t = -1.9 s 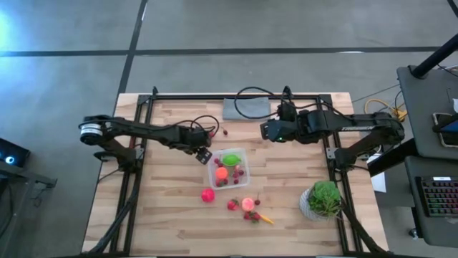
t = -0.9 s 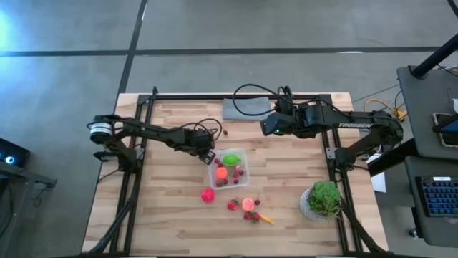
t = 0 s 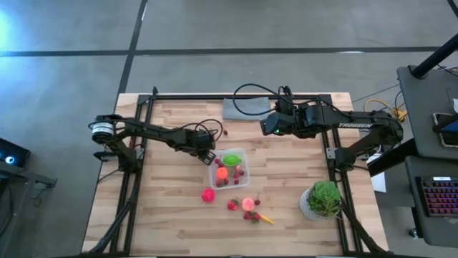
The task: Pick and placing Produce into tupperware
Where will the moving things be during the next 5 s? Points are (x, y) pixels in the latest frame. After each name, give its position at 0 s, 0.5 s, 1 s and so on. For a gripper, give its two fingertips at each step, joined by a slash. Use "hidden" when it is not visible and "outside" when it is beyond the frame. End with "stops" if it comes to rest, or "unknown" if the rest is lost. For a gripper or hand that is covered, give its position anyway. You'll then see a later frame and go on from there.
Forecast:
robot's left gripper: (201, 150)/(205, 152) (202, 151)/(204, 153) (201, 150)/(203, 151) (213, 149)/(215, 152) (220, 160)/(221, 163) (220, 155)/(224, 161) (226, 165)/(231, 172) (220, 169)/(223, 179) (197, 148)/(201, 158) (185, 148)/(188, 158) (181, 147)/(183, 157)
robot's right gripper: (270, 116)/(281, 112) (270, 116)/(281, 112) (270, 116)/(281, 112) (271, 117)/(281, 113) (271, 118)/(281, 114) (273, 131)/(281, 123) (274, 150)/(276, 139) (283, 172)/(286, 164) (271, 193)/(275, 186) (262, 205)/(266, 195) (258, 208)/(261, 199)

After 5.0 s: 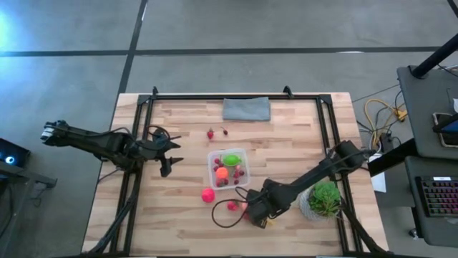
robot's left gripper: (181, 147)/(183, 157) (181, 148)/(184, 158) (182, 148)/(184, 158) (181, 147)/(184, 158) (181, 147)/(184, 158) (181, 147)/(184, 158) (182, 147)/(186, 157) (190, 143)/(193, 153) (199, 139)/(201, 149) (203, 127)/(210, 132) (204, 130)/(212, 135)
robot's right gripper: (258, 208)/(261, 199) (257, 207)/(261, 198) (256, 204)/(259, 196) (258, 202)/(260, 197) (258, 201)/(259, 198) (253, 181)/(255, 179) (229, 164)/(232, 161) (230, 174)/(237, 168) (254, 198)/(262, 191) (264, 194)/(274, 191) (276, 188)/(286, 186)

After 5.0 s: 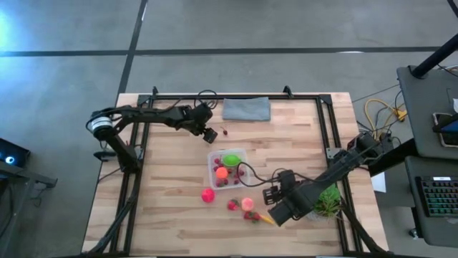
robot's left gripper: (204, 130)/(212, 135) (207, 132)/(214, 136) (207, 133)/(215, 137) (210, 134)/(214, 136) (221, 137)/(224, 140) (224, 160)/(226, 164) (224, 160)/(229, 165) (224, 154)/(228, 161) (214, 150)/(217, 160) (206, 148)/(207, 159) (202, 139)/(204, 151)
robot's right gripper: (276, 188)/(286, 186) (278, 185)/(289, 183) (278, 184)/(288, 182) (278, 184)/(289, 182) (278, 184)/(289, 182) (282, 175)/(293, 172) (285, 174)/(294, 169) (282, 187)/(286, 178) (276, 216)/(277, 205) (265, 225)/(267, 214) (262, 227)/(267, 217)

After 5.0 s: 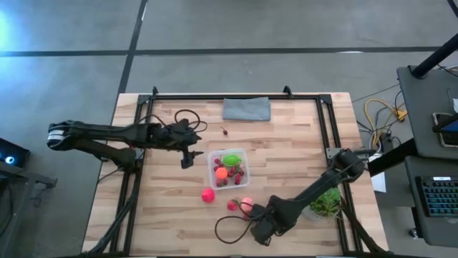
robot's right gripper: (262, 227)/(267, 217) (268, 222)/(270, 215) (270, 219)/(272, 216) (269, 215)/(270, 213) (269, 219)/(272, 210) (268, 221)/(269, 212) (267, 220)/(269, 213) (267, 219)/(269, 213) (267, 218)/(269, 213) (268, 217)/(269, 214) (258, 192)/(259, 190)

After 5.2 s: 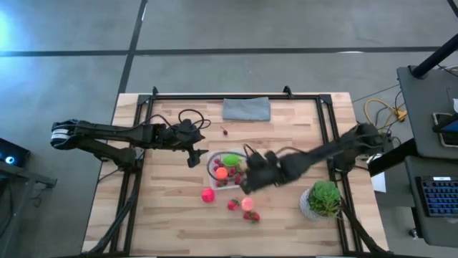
robot's left gripper: (205, 138)/(208, 150) (200, 140)/(203, 151) (200, 127)/(206, 136) (222, 124)/(220, 136) (228, 125)/(226, 136) (225, 126)/(222, 136) (226, 126)/(224, 135) (226, 127)/(225, 134) (227, 127)/(226, 134) (226, 129)/(225, 136) (225, 130)/(225, 132)
robot's right gripper: (247, 172)/(249, 171) (230, 169)/(233, 166) (239, 148)/(247, 145) (260, 133)/(269, 128) (275, 128)/(285, 124) (283, 126)/(292, 123) stops

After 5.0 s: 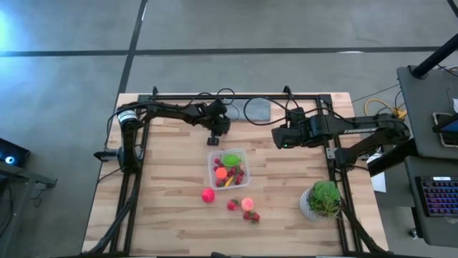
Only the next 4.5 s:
robot's left gripper: (225, 130)/(225, 132) (226, 128)/(226, 129) (223, 156)/(223, 158) (224, 155)/(227, 163) (218, 176)/(221, 186) (203, 190)/(204, 202) (190, 183)/(191, 195) (185, 179)/(185, 191) stops
robot's right gripper: (284, 126)/(294, 123) (283, 126)/(293, 123) (274, 137)/(284, 135) (273, 148)/(282, 143) (273, 192)/(276, 181) (269, 225)/(271, 215) (259, 230)/(262, 219) (254, 222)/(259, 208) (251, 226)/(257, 213) (253, 226)/(259, 213)

